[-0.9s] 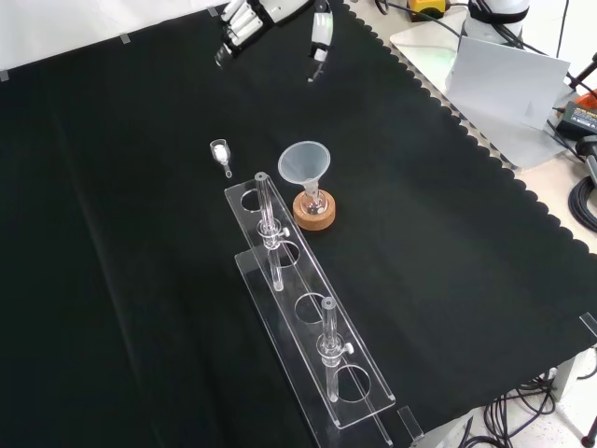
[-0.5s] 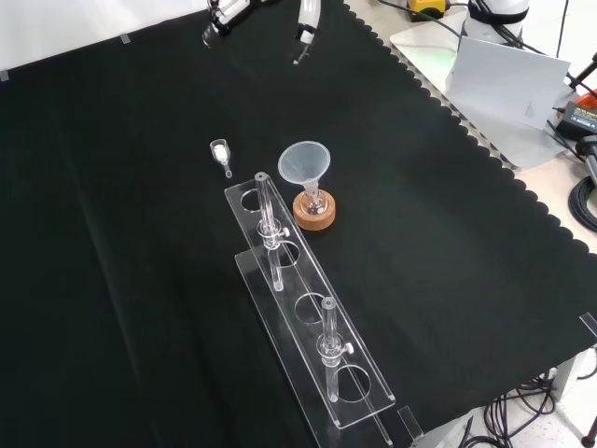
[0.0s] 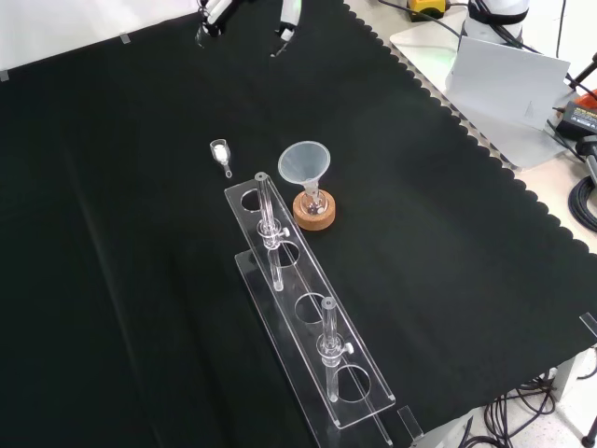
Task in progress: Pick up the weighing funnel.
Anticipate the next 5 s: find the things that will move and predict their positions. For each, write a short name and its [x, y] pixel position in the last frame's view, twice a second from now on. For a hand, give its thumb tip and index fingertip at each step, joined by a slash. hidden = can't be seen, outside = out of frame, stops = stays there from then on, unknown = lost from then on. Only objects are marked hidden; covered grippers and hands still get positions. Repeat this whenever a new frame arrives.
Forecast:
white and black robot hand: [272, 56]/[202, 48] [261, 76]/[199, 72] [256, 108]/[198, 109] [254, 128]/[197, 132] [251, 139]/[195, 143] [247, 143]/[194, 146] [243, 146]/[192, 149] [239, 149]/[189, 151] [237, 152]/[189, 153] [238, 154]/[195, 154] [239, 157]/[201, 156]

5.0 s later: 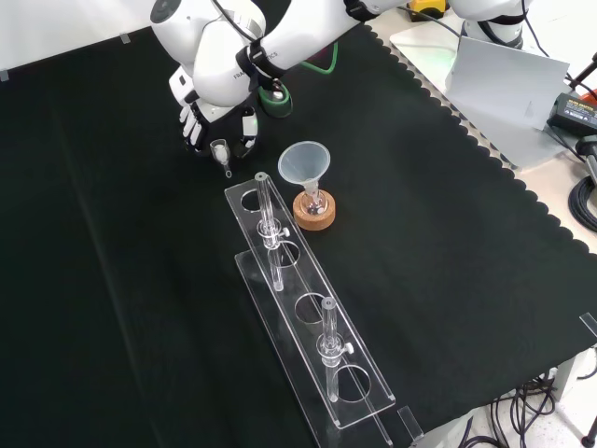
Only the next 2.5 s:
small glass weighing funnel with white powder: [221, 155] [222, 155] [222, 154] [223, 154] [222, 146] [223, 125]
white and black robot hand: [239, 157]/[201, 156] [238, 156]/[204, 156] [237, 156]/[208, 156] [237, 156]/[211, 156] [238, 147]/[210, 146] [240, 128]/[211, 125]

